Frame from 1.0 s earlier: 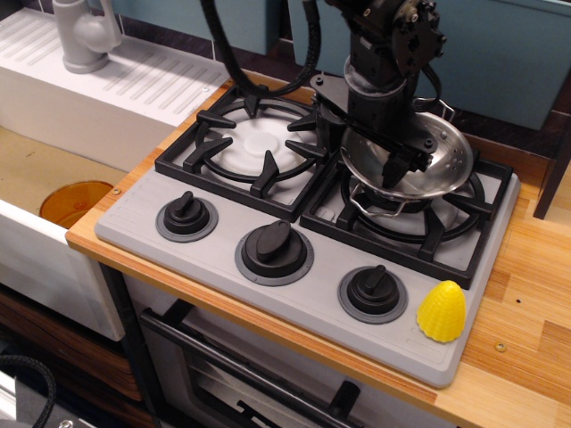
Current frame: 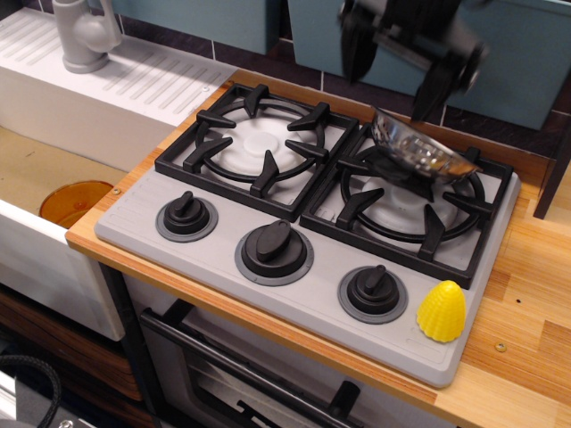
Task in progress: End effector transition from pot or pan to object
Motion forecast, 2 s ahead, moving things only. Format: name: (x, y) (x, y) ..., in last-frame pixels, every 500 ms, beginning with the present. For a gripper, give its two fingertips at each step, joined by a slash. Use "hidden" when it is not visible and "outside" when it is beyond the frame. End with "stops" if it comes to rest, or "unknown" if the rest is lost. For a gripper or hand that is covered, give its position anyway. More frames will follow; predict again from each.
black robot gripper: (352, 80)/(418, 119) (381, 98)/(459, 142) (403, 182)/(496, 234) (410, 253)/(494, 307) (404, 296)/(480, 351)

